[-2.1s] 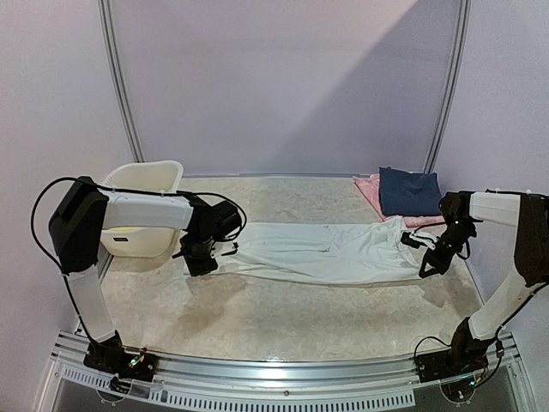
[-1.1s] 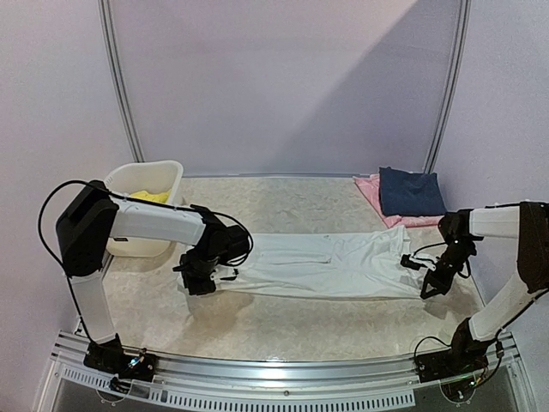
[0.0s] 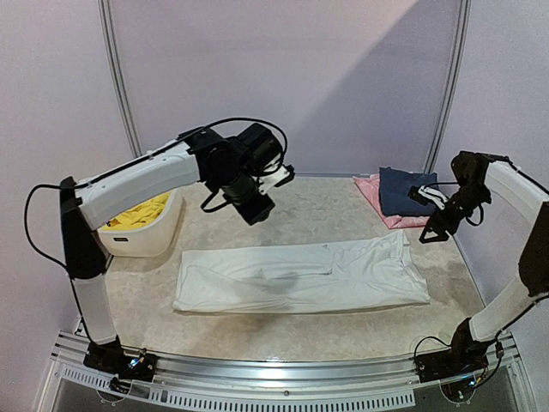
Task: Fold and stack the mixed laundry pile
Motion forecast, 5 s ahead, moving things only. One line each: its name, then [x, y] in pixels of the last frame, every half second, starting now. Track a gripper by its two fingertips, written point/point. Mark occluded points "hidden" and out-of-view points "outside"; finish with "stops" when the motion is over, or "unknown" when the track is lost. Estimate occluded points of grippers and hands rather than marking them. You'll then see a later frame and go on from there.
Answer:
robot's left gripper: [255, 208]/[264, 220] [308, 229]/[320, 228] [328, 242]/[339, 238] [339, 251]/[344, 249] [337, 252]/[337, 252] [331, 240]/[331, 240] [327, 238]/[327, 238] [327, 238]/[327, 238] [322, 234]/[324, 234] [285, 232]/[297, 234] [186, 273]/[200, 275]
robot's right gripper: [421, 241]/[428, 230] [391, 234]/[397, 236] [383, 240]/[389, 244] [380, 242]/[385, 245] [378, 238]/[378, 238] [378, 229]/[379, 229] [372, 231]/[372, 231] [370, 217]/[370, 217] [368, 219]/[370, 218] [376, 224]/[381, 221] [347, 258]/[349, 252]

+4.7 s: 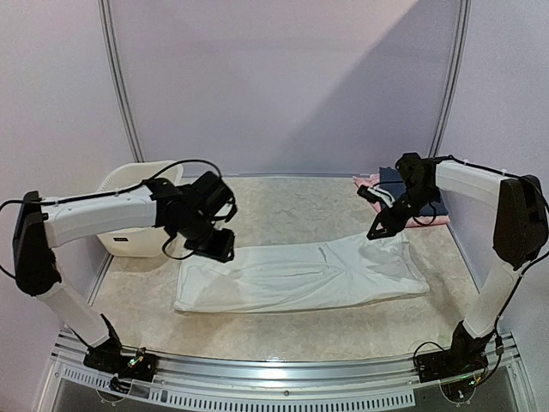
white T-shirt: [304, 275] [304, 275] [304, 275] [304, 275] [304, 275] [300, 274] [299, 274] [299, 274] [298, 273] [281, 272] [260, 270]
robot's left gripper: [220, 254]/[233, 257] [188, 266]/[203, 266] [191, 269]/[205, 268] [188, 269]/[200, 269] [194, 270]/[196, 270] [182, 257]/[182, 257] [179, 267]/[188, 268] [190, 246]/[203, 249] [187, 288]/[198, 292] [186, 305]/[198, 308] [175, 326]/[188, 330]
robot's right gripper: [368, 238]/[372, 233] [337, 269]/[338, 263] [336, 270]/[337, 263] [336, 273]/[337, 266] [336, 274]/[338, 267] [342, 287]/[344, 280] [342, 286]/[343, 279] [373, 249]/[378, 240] [378, 258]/[383, 251] [361, 245]/[365, 236] [328, 221]/[331, 212]

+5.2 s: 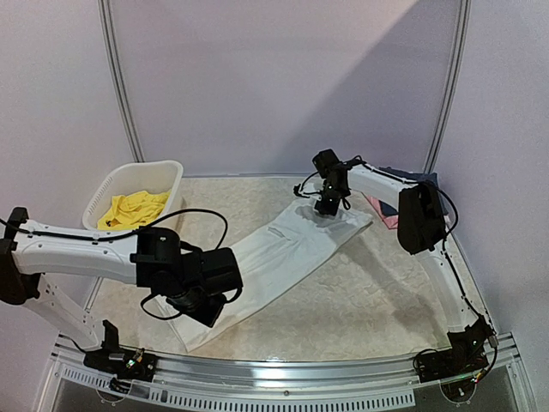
white T-shirt: [262, 267] [262, 267] [262, 267] [263, 266] [267, 264] [269, 264] [269, 264] [269, 264] [281, 265] [293, 267] [293, 269]
robot's left gripper: [200, 308]/[217, 317] [200, 327]/[211, 343] [208, 348]/[208, 348] [241, 353]/[241, 353] [293, 350]/[294, 353] [262, 327]/[269, 344] [251, 328]/[262, 343] [260, 344]/[269, 354] [302, 346]/[302, 346] [332, 341]/[336, 346] [254, 287]/[266, 295]
robot's right gripper: [322, 213]/[326, 203] [338, 189]/[345, 175] [347, 235]/[354, 229] [336, 221]/[342, 216] [329, 212]/[335, 206] [354, 212]/[364, 203] [371, 210]/[383, 200] [375, 206]/[387, 196] [380, 203]/[393, 196] [382, 200]/[395, 194] [385, 243]/[390, 229]

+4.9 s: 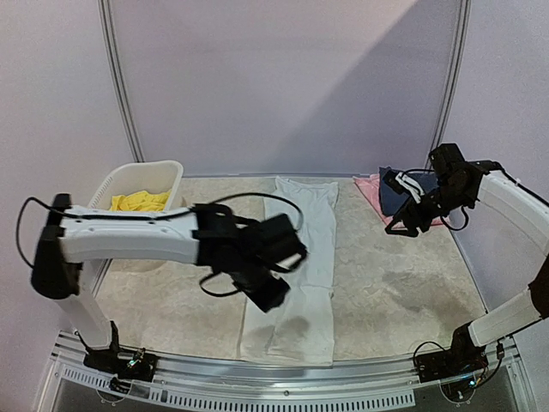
white T-shirt: [293, 269] [293, 269] [293, 269] [293, 269] [295, 269] [297, 262] [298, 248] [299, 240] [299, 236] stops
robot's left gripper: [270, 295]/[281, 306] [222, 324]/[237, 327] [238, 345]/[254, 343] [243, 350]/[256, 347] [249, 352]/[249, 352] [266, 326]/[266, 326] [259, 282]/[259, 282] [265, 254]/[265, 254] [270, 239]/[270, 239] [273, 234]/[273, 234] [273, 230]/[277, 229]
robot's right gripper: [386, 232]/[393, 220] [364, 338]/[354, 317] [343, 358]/[330, 344] [335, 363]/[322, 352] [329, 358]/[328, 357] [340, 333]/[340, 332] [337, 275]/[337, 274] [339, 236]/[339, 234] [339, 228]/[339, 227] [338, 225]/[338, 224] [334, 229]/[335, 225]

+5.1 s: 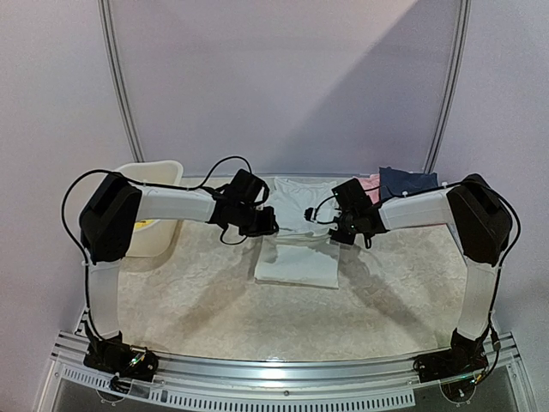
robot's left gripper: [272, 229]/[277, 228] [245, 218]/[260, 216] [250, 271]/[266, 271] [259, 277]/[271, 276] [267, 281]/[268, 281] [259, 299]/[272, 298] [268, 280]/[274, 297] [279, 294]/[278, 307] [280, 288]/[278, 303] [284, 294]/[284, 294] [284, 293]/[284, 293]
robot's right gripper: [334, 230]/[337, 221] [353, 199]/[365, 184] [341, 267]/[349, 258] [334, 280]/[341, 277] [337, 286]/[338, 286] [354, 287]/[360, 287] [373, 228]/[384, 215] [367, 213]/[381, 195] [366, 223]/[377, 204] [359, 283]/[357, 258] [349, 297]/[342, 277]

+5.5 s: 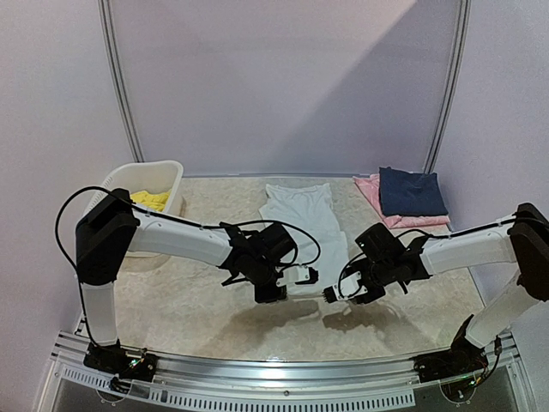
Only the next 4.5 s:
white T-shirt: [305, 243] [306, 243] [307, 243] [310, 241] [313, 240] [315, 227] [311, 221] stops
robot's left gripper: [283, 294]/[283, 294] [282, 294]/[282, 294] [282, 294]/[282, 294] [278, 277]/[278, 277] [281, 257]/[281, 257] [285, 198]/[285, 198] [279, 184]/[279, 184] [272, 179]/[282, 188] [255, 185]/[271, 187] [277, 212]/[290, 209]
robot's right gripper: [349, 297]/[343, 281] [346, 286]/[344, 278] [350, 285]/[350, 283] [354, 275]/[354, 273] [362, 269]/[362, 267] [354, 205]/[355, 204] [341, 191]/[341, 190] [340, 195]/[351, 184] [355, 184]/[368, 190] [343, 207]/[355, 219]

